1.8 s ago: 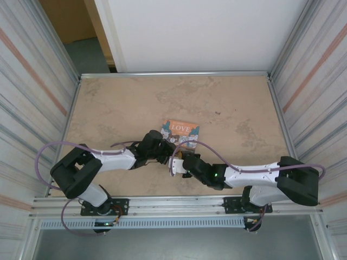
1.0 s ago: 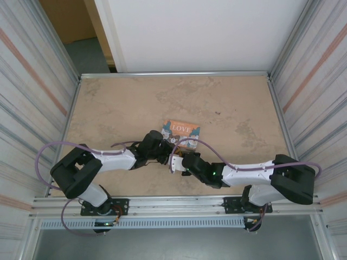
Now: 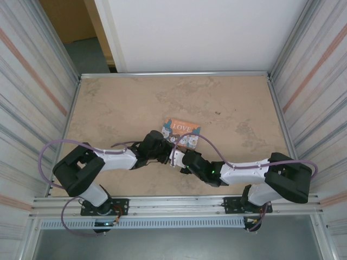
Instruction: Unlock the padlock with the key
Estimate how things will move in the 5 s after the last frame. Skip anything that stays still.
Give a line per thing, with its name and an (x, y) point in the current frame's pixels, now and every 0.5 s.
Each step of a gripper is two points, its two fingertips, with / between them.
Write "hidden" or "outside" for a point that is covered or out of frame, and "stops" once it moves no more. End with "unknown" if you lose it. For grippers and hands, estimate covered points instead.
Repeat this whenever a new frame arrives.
orange LOVE tin box: (181, 135) (181, 134) (182, 134) (182, 134) (184, 133) (187, 136) stops
small blue padlock: hidden hidden (182, 151) (184, 150) (187, 150) (192, 153) (195, 155) stops
small silver key: hidden hidden hidden hidden (191, 153) (195, 158) (196, 161) (196, 161) (193, 162) stops
robot's left gripper: (178, 151)/(179, 150) (179, 150)/(179, 148) (181, 152)/(181, 151) (182, 153)/(183, 150) (177, 156)/(182, 149) (163, 137)/(171, 133) (156, 138)/(165, 133) (152, 139)/(161, 134) (150, 140)/(161, 135) (150, 139)/(162, 135) (154, 139)/(163, 134)
robot's right gripper: (180, 154)/(180, 154) (181, 152)/(181, 152) (184, 155)/(184, 155) (186, 155)/(187, 155) (191, 155)/(191, 155) (195, 158)/(195, 158) (196, 162)/(196, 162) (197, 163)/(198, 163) (199, 160)/(205, 160) (198, 153)/(210, 154) (194, 150)/(206, 151)

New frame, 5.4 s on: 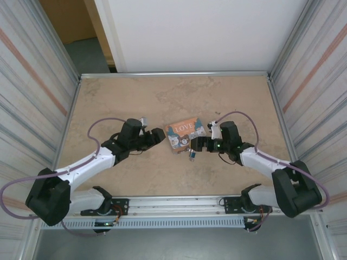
small silver key: (191, 159) (190, 158) (190, 158) (190, 158) (190, 158) (189, 158) (189, 159) (191, 157) (192, 156) (193, 154) (192, 152)
robot's left gripper: (156, 141)/(165, 136) (156, 142)/(164, 137) (160, 142)/(168, 137) (162, 142)/(170, 137) (162, 142)/(170, 137) (162, 142)/(170, 137) (162, 142)/(170, 137) (162, 142)/(170, 137) (165, 145)/(173, 141) stops
robot's right gripper: (190, 143)/(202, 143) (191, 145)/(202, 144) (188, 151)/(197, 149) (186, 150)/(193, 148) (186, 149)/(191, 148) (187, 149)/(190, 148) (188, 149)/(189, 149) (190, 148)/(190, 148) (195, 145)/(195, 145) stops

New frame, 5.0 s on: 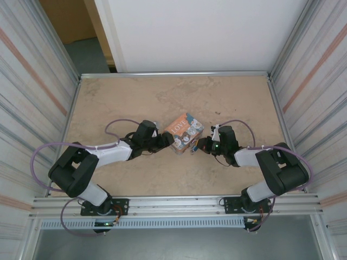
small blue padlock: (194, 147) (195, 147) (196, 145) (198, 142) (202, 140) (202, 143) (202, 145) (202, 152) (201, 159) (200, 165) (197, 170)
small silver key: (192, 152) (192, 152) (193, 149) (195, 146) (198, 144) (199, 147) (200, 150) (201, 158) (200, 165) (199, 170) (196, 175)
robot's left gripper: (166, 145)/(173, 141) (166, 145)/(173, 141) (166, 145)/(173, 141) (166, 145)/(173, 141) (164, 147)/(172, 143) (155, 140)/(165, 135) (137, 140)/(148, 136) (124, 143)/(138, 140) (122, 126)/(137, 132) (123, 138)/(138, 148) (122, 137)/(137, 147)
robot's right gripper: (196, 143)/(196, 143) (196, 142)/(196, 142) (197, 141)/(197, 141) (199, 138)/(199, 138) (204, 136)/(204, 136) (208, 137)/(208, 137) (204, 140)/(204, 140) (203, 148)/(203, 148) (202, 156)/(202, 156) (202, 162)/(202, 162) (198, 167)/(198, 167)

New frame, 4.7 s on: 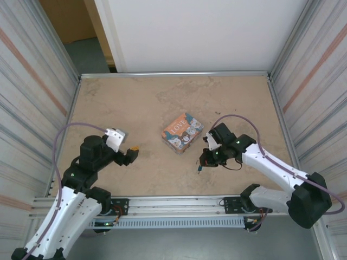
small blue padlock: (200, 167) (195, 171) (193, 176) (191, 178) stops
small silver key: (198, 172) (195, 177) (193, 182) stops
robot's left gripper: (122, 137)/(138, 148) (122, 136)/(137, 147) (121, 136)/(137, 147) (121, 136)/(137, 147) (121, 136)/(137, 147) (121, 137)/(137, 147) (121, 137)/(137, 147) (121, 136)/(137, 147) (120, 136)/(136, 147) (118, 136)/(135, 146) (112, 135)/(131, 144)
robot's right gripper: (200, 164)/(201, 164) (196, 168)/(196, 168) (193, 174)/(193, 174) (190, 175)/(190, 175) (188, 175)/(188, 175) (188, 175)/(188, 175) (188, 174)/(192, 173) (187, 168)/(195, 167) (192, 158)/(206, 158) (202, 146)/(218, 149) (220, 132)/(237, 135)

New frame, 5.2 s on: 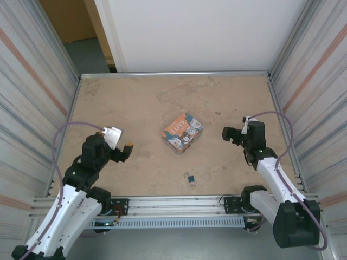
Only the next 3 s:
robot's left gripper: (110, 134)/(130, 143) (109, 133)/(129, 139) (92, 128)/(113, 126) (93, 130)/(114, 128) (98, 129)/(117, 127) (100, 126)/(119, 125) (103, 119)/(121, 119)
robot's right gripper: (226, 129)/(244, 133) (231, 127)/(249, 129) (230, 123)/(248, 124) (232, 118)/(249, 120) stops

